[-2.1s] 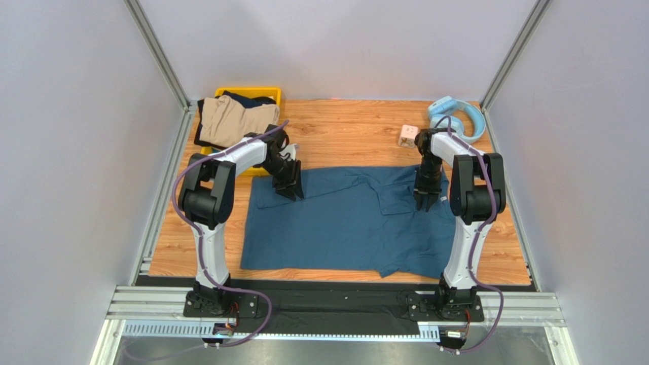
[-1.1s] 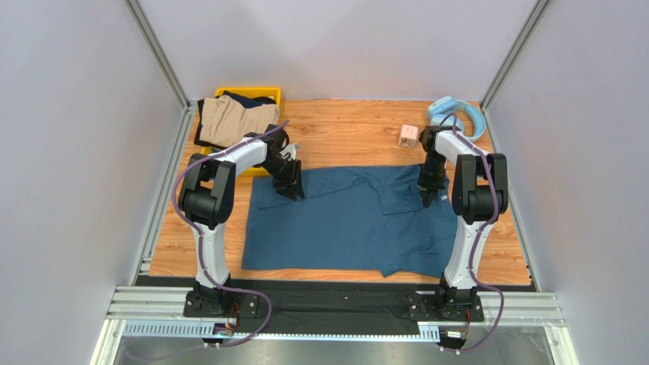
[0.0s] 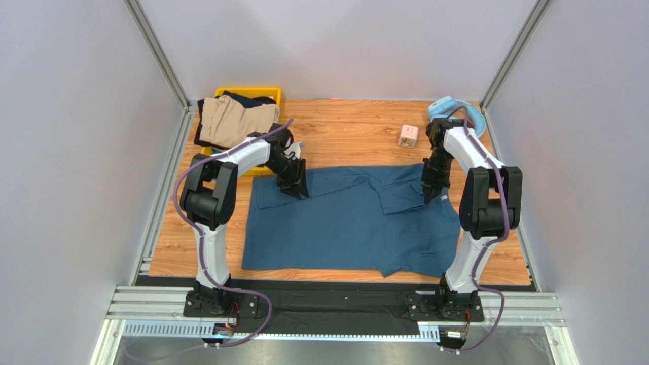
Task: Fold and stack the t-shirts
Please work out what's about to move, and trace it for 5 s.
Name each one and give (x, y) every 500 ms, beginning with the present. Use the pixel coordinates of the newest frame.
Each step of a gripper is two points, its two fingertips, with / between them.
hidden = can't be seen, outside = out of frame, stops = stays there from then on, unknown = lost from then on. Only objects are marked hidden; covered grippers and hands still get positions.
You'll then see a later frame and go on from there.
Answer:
robot's left gripper: (302, 198)/(309, 197) (302, 198)/(309, 197) (302, 199)/(309, 197) (301, 201)/(308, 200) (301, 201)/(308, 200) (301, 201)/(308, 200) (303, 201)/(309, 200) (300, 196)/(306, 195) (298, 188)/(304, 187) (295, 206)/(295, 206) (288, 206)/(288, 206)
robot's right gripper: (427, 203)/(427, 203) (425, 213)/(425, 213) (426, 197)/(426, 197) (430, 193)/(430, 193) (429, 199)/(429, 199) (428, 215)/(428, 215) (426, 212)/(428, 213) (434, 189)/(442, 191) (425, 183)/(431, 185) stops

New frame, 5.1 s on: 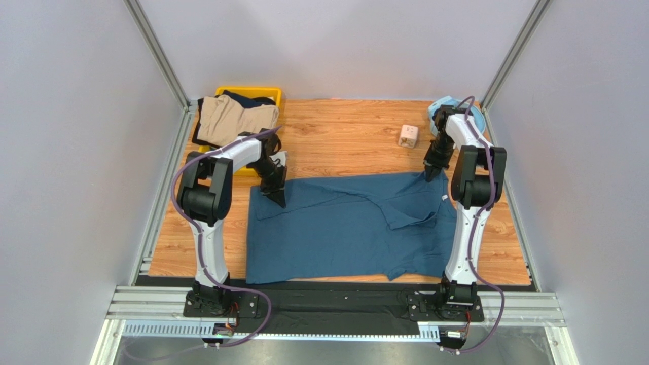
blue t-shirt: (351, 227) (353, 226) (354, 224) (355, 223) (355, 223) (351, 209) (348, 196) stops
small pink cube: (409, 136) (409, 136) (409, 136) (409, 136) (409, 136) hidden (402, 125) stops
robot's left gripper: (285, 206)/(285, 206) (275, 205)/(275, 205) (280, 181)/(281, 180) (298, 224)/(301, 224) (310, 239)/(310, 239) (319, 218)/(319, 218) (298, 196)/(298, 196) (294, 216)/(294, 216) (294, 223)/(294, 223) stops
robot's right gripper: (430, 180)/(430, 180) (431, 175)/(431, 175) (431, 162)/(435, 164) (427, 198)/(432, 200) (409, 233)/(410, 233) (401, 222)/(401, 222) (397, 192)/(399, 192) (414, 175)/(419, 176) (446, 216)/(453, 221) (442, 216)/(451, 223) (445, 219)/(445, 219)

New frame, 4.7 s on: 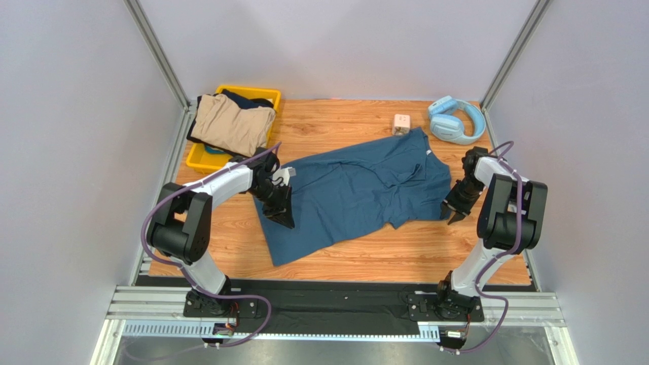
robot's left gripper: (293, 227)/(294, 227) (295, 223)/(295, 223) (296, 221)/(297, 221) (295, 224)/(295, 224) (296, 219)/(296, 219) (300, 213)/(300, 213) (298, 219)/(298, 219) (298, 220)/(298, 219) (297, 220)/(297, 220) (290, 226)/(296, 226) (286, 256)/(295, 256)
robot's right gripper: (442, 218)/(449, 222) (443, 217)/(443, 217) (436, 174)/(436, 174) (396, 147)/(401, 151) (415, 173)/(424, 178) (426, 183)/(435, 188) (426, 199)/(436, 203) (426, 204)/(427, 204) (424, 207)/(424, 207) (437, 212)/(437, 212) (442, 220)/(442, 220)

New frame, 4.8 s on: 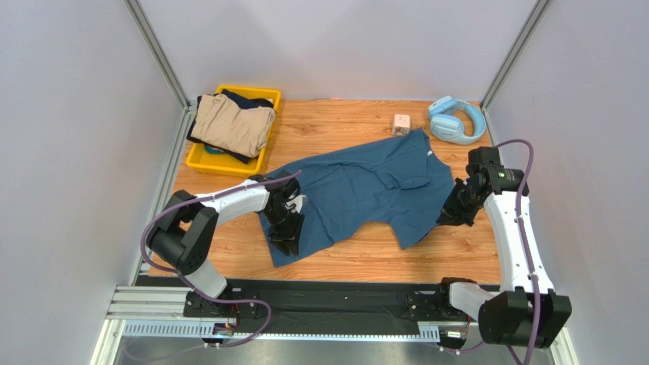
blue t-shirt: (352, 195) (354, 196) (354, 196) (355, 196) (355, 195) (358, 192) (359, 186) (357, 180) stops
robot's left gripper: (290, 254)/(297, 255) (275, 254)/(287, 255) (267, 262)/(280, 262) (268, 265)/(281, 264) (278, 265)/(278, 265) (275, 251)/(275, 251) (270, 208)/(270, 208) (266, 194)/(266, 194) (263, 197)/(263, 197) (260, 205)/(260, 205) (256, 209)/(261, 208)
robot's right gripper: (440, 222)/(440, 222) (444, 218)/(444, 218) (441, 224)/(441, 224) (440, 224)/(440, 224) (440, 222)/(440, 222) (440, 215)/(440, 215) (433, 166)/(433, 166) (423, 139)/(423, 139) (420, 139)/(420, 139) (419, 139)/(419, 139) (409, 150)/(410, 152)

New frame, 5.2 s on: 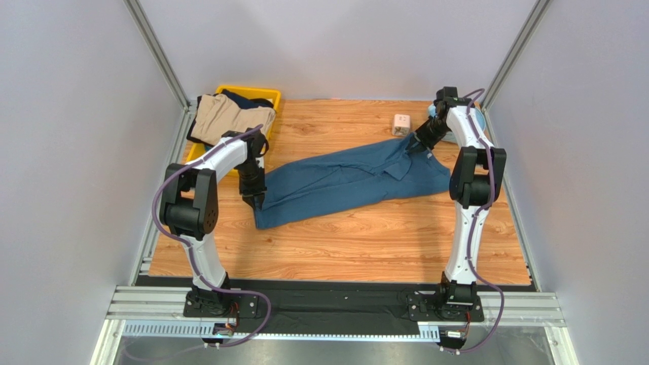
robot's left gripper: (256, 209)/(260, 208) (256, 208)/(260, 207) (256, 206)/(261, 205) (256, 208)/(260, 207) (256, 211)/(260, 210) (256, 213)/(261, 213) (258, 216)/(262, 215) (259, 217)/(263, 216) (266, 198)/(269, 197) (285, 214)/(288, 214) (278, 237)/(278, 237)
robot's right gripper: (408, 149)/(410, 152) (409, 126)/(412, 130) (416, 161)/(422, 167) (401, 171)/(408, 176) (402, 176)/(405, 178) (398, 160)/(399, 161) (373, 152)/(378, 155) (371, 141)/(376, 146) (391, 162)/(397, 166) (398, 183)/(404, 186) (403, 193)/(403, 193)

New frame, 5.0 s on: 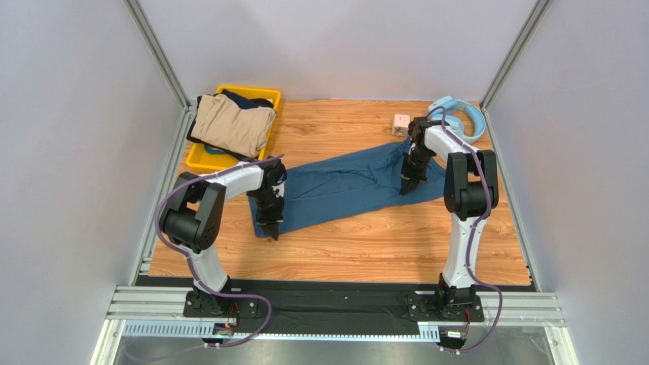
blue t-shirt: (351, 189) (346, 190) (347, 191) (344, 205) (339, 211) (320, 215) (311, 208) (316, 197) (325, 187) (329, 177) (329, 177)
robot's left gripper: (278, 239)/(278, 239) (276, 236)/(276, 236) (293, 202)/(293, 202) (289, 230)/(289, 230) (286, 240)/(286, 240) (282, 253)/(282, 253) (286, 257)/(286, 257) (306, 247)/(306, 247) (324, 236)/(324, 236) (317, 213)/(323, 213) (275, 214)/(284, 212)
robot's right gripper: (403, 193)/(403, 193) (396, 196)/(396, 196) (405, 179)/(405, 179) (401, 200)/(406, 200) (403, 182)/(406, 182) (384, 185)/(384, 185) (353, 163)/(353, 163) (359, 137)/(361, 138) (360, 119)/(363, 123) (366, 133)/(369, 138) (368, 235)/(374, 239)

